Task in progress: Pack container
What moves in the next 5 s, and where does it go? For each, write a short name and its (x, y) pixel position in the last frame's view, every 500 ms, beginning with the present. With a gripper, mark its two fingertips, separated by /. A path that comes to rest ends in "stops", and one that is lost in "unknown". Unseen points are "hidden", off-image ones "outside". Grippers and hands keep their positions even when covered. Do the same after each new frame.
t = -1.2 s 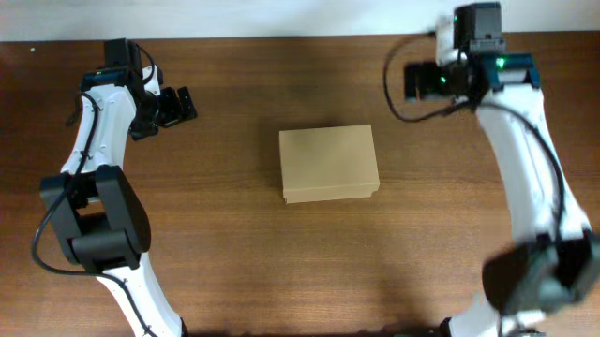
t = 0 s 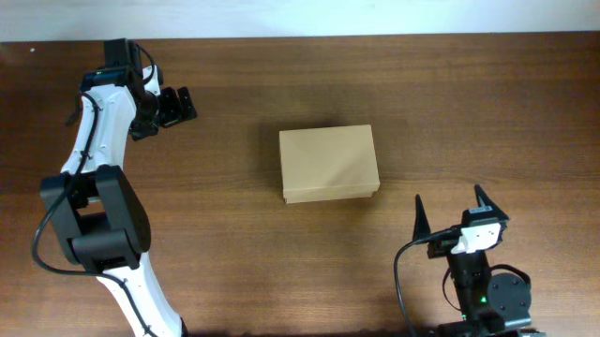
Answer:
robot's left gripper: (157, 129)/(194, 113) (157, 129)/(194, 113) (157, 129)/(194, 113) (157, 112)/(198, 97) (89, 70)/(155, 61) outside/(69, 224) (19, 271)/(77, 266) (22, 272)/(78, 265) (35, 253)/(90, 241) (100, 217)/(149, 194) (117, 225)/(165, 204)
robot's right gripper: (420, 196)/(474, 187) (417, 206)/(470, 198) (412, 220)/(461, 211) stops

